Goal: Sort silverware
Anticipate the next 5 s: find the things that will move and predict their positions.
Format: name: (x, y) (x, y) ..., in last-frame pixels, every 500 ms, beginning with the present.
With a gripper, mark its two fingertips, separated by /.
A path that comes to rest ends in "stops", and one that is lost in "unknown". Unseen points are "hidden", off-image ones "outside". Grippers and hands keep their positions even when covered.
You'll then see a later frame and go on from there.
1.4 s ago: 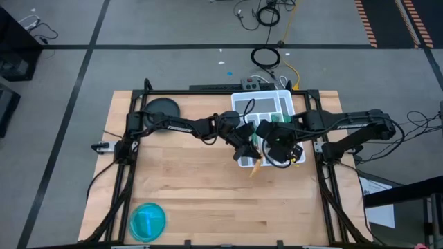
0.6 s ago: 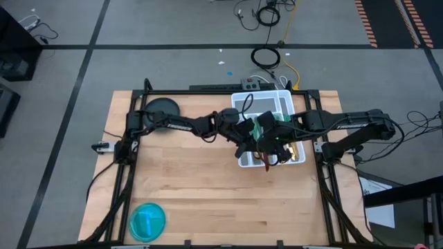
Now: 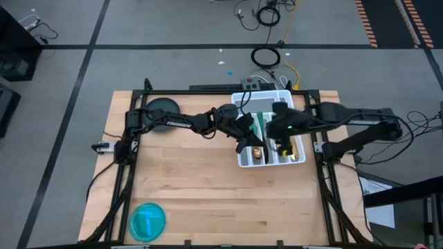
green-handled gold knife: (264, 138) (265, 137) (266, 137) (267, 136) (267, 135) (273, 132) (280, 128) (286, 124) (291, 122) (294, 122) (297, 123)
robot's left gripper: (264, 146)/(264, 146) (269, 141)/(269, 141) (269, 144)/(269, 144) (269, 144)/(269, 144) (269, 144)/(269, 144) (268, 143)/(267, 145) (265, 140)/(263, 145) (253, 144)/(248, 149) (227, 130)/(220, 136) stops
robot's right gripper: (267, 137)/(266, 130) (272, 131)/(273, 124) (267, 139)/(266, 133) (270, 138)/(270, 132) (263, 139)/(263, 137) (266, 134)/(266, 134) (287, 122)/(287, 122) (283, 127)/(283, 127) (286, 118)/(286, 118) (288, 117)/(288, 117) (293, 122)/(293, 122)

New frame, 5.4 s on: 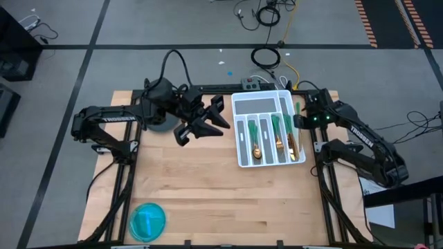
green-handled gold knife: (299, 127) (292, 129) (289, 131) (289, 132) (289, 133) (289, 133) stops
robot's left gripper: (230, 127)/(223, 134) (230, 125)/(224, 132) (231, 126)/(225, 132) (233, 125)/(227, 131) (238, 122)/(236, 129) (236, 112)/(239, 117) (220, 110)/(225, 112) (223, 112)/(228, 114) (234, 116)/(238, 118) (240, 113)/(244, 114) (236, 117)/(241, 118)
robot's right gripper: (295, 127)/(295, 127) (290, 128)/(290, 128) (287, 130)/(287, 130) (287, 131)/(287, 131) (283, 127)/(288, 127) (284, 104)/(288, 104) (308, 93)/(311, 92) (314, 94)/(318, 94) (314, 94)/(318, 94) (314, 96)/(318, 95) (314, 101)/(318, 100)

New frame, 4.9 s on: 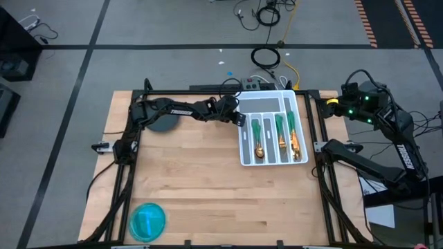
robot's left gripper: (236, 115)/(241, 117) (231, 117)/(238, 120) (228, 94)/(234, 103) (185, 106)/(186, 114) (168, 134)/(163, 141) (167, 146)/(162, 153) (175, 149)/(172, 157) (164, 175)/(158, 183) (174, 176)/(169, 183) (171, 172)/(166, 180) (171, 168)/(166, 176)
robot's right gripper: (314, 101)/(317, 100) (310, 104)/(313, 102) (314, 133)/(313, 128) (299, 135)/(297, 133) (319, 144)/(317, 142) (289, 141)/(288, 139) (288, 150)/(287, 148) (286, 162)/(285, 160) (287, 166)/(285, 165) (279, 154)/(279, 152) (279, 153)/(278, 151)

